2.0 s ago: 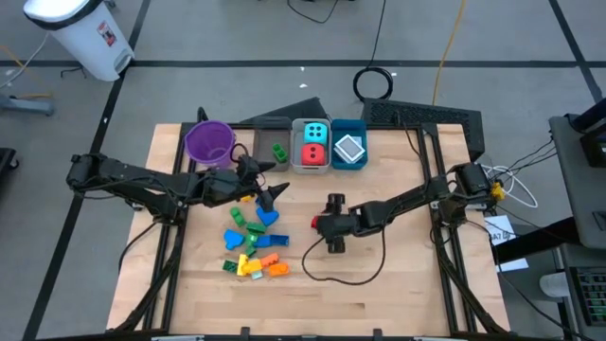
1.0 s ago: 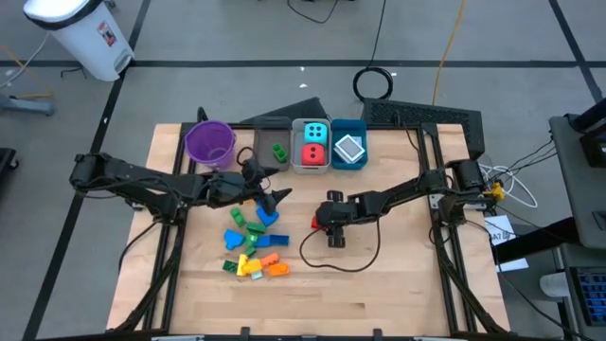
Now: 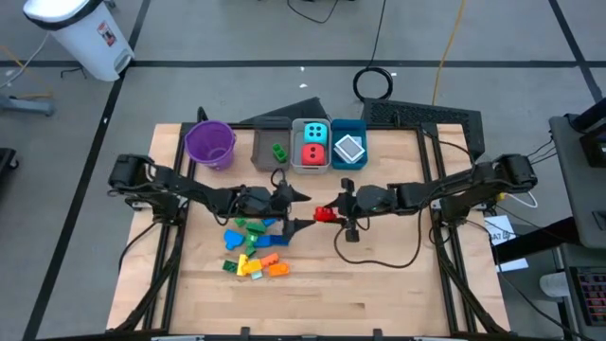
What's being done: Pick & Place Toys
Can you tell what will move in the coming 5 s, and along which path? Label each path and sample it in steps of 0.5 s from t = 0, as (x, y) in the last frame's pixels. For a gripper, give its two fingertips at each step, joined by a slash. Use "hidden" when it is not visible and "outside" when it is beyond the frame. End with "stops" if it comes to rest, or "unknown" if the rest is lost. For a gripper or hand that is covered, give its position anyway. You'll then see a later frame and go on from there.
red block: (325, 214) (324, 213) (319, 207) (311, 197) hidden hidden hidden (264, 150) stops
robot's left gripper: (312, 200)/(316, 222) (325, 200)/(327, 224) (325, 208)/(326, 218) (310, 188)/(314, 198) (266, 143)/(275, 148) (264, 138)/(276, 142) (280, 162)/(289, 173) (268, 196)/(276, 208) (244, 187)/(251, 194) (241, 189)/(250, 200) (241, 189)/(249, 200)
robot's right gripper: (324, 218)/(323, 209) (322, 218)/(322, 209) (323, 218)/(322, 209) (329, 216)/(329, 204) (338, 212)/(338, 198) stops

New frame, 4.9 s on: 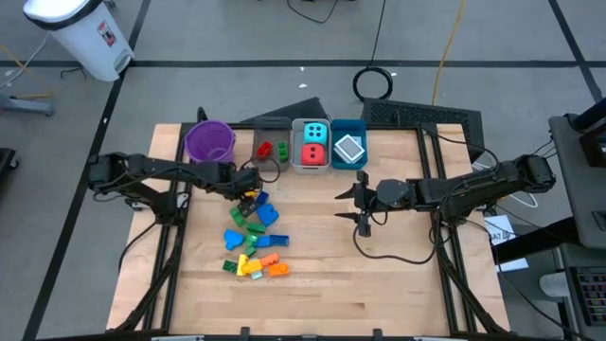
yellow block: (248, 194) (248, 194) (257, 193) (274, 194) (296, 186) (294, 169) (286, 150) (281, 135) stops
robot's left gripper: (240, 189)/(249, 201) (241, 193)/(248, 202) (248, 192)/(251, 197) (270, 194)/(272, 200) (299, 194)/(301, 201) (284, 144)/(288, 149) (271, 131)/(275, 133) (272, 132)/(282, 137) (279, 142)/(287, 150) (270, 184)/(276, 197) (263, 190)/(272, 203)

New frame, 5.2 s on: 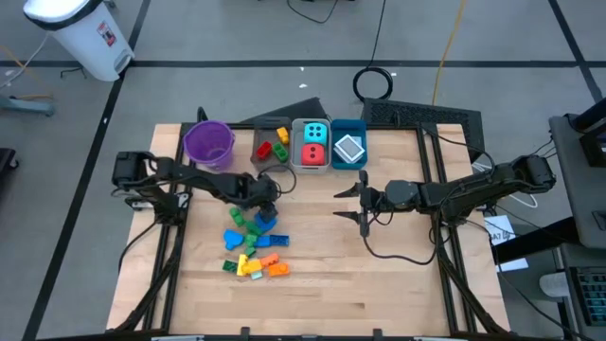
green studded block: (238, 216) (234, 218) hidden hidden hidden hidden hidden hidden (265, 217) (272, 211) (293, 200)
large blue block: (265, 222) (265, 223) (265, 223) (265, 222) (270, 222) (282, 223) stops
flat green block: (253, 228) (253, 228) (253, 228) (253, 228) (262, 230) (270, 232) stops
robot's left gripper: (262, 193)/(271, 205) (247, 193)/(258, 204) (224, 203)/(231, 218) (223, 204)/(228, 220) (238, 206)/(244, 221) (259, 206)/(261, 223) (263, 202)/(264, 218) (268, 204)/(269, 220) (267, 207)/(268, 219) (265, 202)/(267, 209) (295, 198)/(297, 206)

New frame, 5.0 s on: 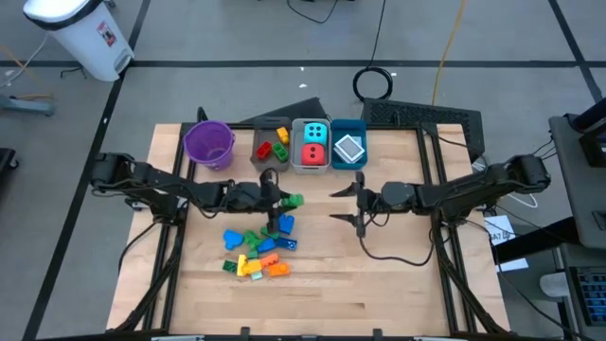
green studded block: (293, 200) (293, 210) (290, 198) (278, 147) (271, 134) (276, 145) (276, 157) stops
robot's left gripper: (295, 198)/(297, 206) (296, 210)/(296, 218) (294, 199)/(296, 207) (274, 138)/(280, 142) (272, 133)/(278, 136) (275, 131)/(285, 138) (270, 174)/(277, 185) (238, 196)/(246, 206) (237, 193)/(239, 206) (239, 189)/(242, 202) (252, 195)/(258, 206)
robot's right gripper: (330, 213)/(331, 197) (304, 218)/(305, 198) (301, 217)/(301, 200) (315, 195)/(316, 178) (318, 174)/(321, 158) (317, 178)/(319, 162) stops

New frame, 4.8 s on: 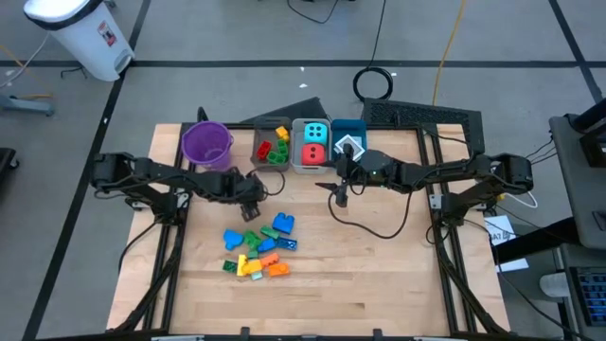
small dark blue block: hidden (248, 207) hidden hidden hidden hidden hidden hidden hidden (267, 134) (267, 134)
robot's left gripper: (247, 193)/(253, 205) (258, 190)/(263, 203) (249, 201)/(248, 215) (250, 205)/(250, 212) (272, 182)/(273, 192) (272, 140)/(277, 147) (265, 135)/(276, 145) (280, 162)/(287, 176) (286, 208)/(288, 225) (288, 220)/(289, 236) (288, 213)/(289, 224)

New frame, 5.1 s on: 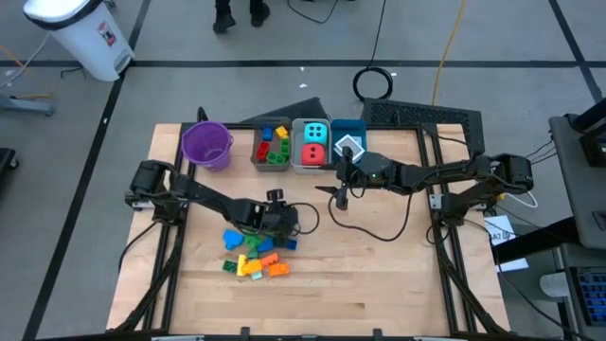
large blue block: hidden (294, 207) (279, 157) (279, 150) (278, 142) (279, 143) hidden (272, 138) stops
robot's left gripper: (289, 213)/(290, 222) (296, 203)/(296, 203) (281, 152)/(281, 152) (274, 136)/(274, 136) (268, 131)/(278, 140) (269, 134)/(281, 143) (265, 135)/(278, 143) (294, 194)/(296, 208) (297, 233)/(294, 249) (292, 229)/(291, 244) (297, 217)/(298, 224)

